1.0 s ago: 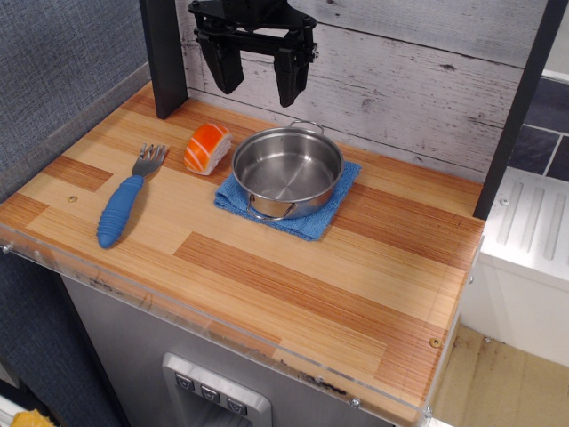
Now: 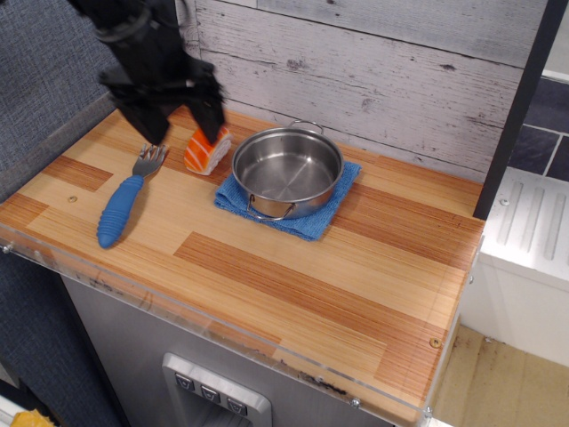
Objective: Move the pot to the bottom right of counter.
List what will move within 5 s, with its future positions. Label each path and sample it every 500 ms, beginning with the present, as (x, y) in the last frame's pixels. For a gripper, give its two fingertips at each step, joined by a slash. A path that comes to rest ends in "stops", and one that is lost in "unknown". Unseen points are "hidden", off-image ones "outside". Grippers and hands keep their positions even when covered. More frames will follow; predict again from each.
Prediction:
silver metal pot: (287, 172) (287, 172) (287, 172) (282, 171) (273, 170) (266, 181) (260, 205) (295, 266) (318, 280) stops
blue folded cloth: (288, 188) (288, 188) (288, 188) (284, 186) (276, 183) stops
black robot gripper: (156, 143)/(212, 141) (207, 169)/(264, 179) (255, 181)/(310, 196) (282, 196)/(321, 211) (302, 198)/(320, 211) (297, 204)/(312, 215) (292, 221)/(305, 230) (325, 298)/(339, 308) (345, 326)/(359, 339) (265, 219)/(298, 232) (185, 111)/(237, 125)

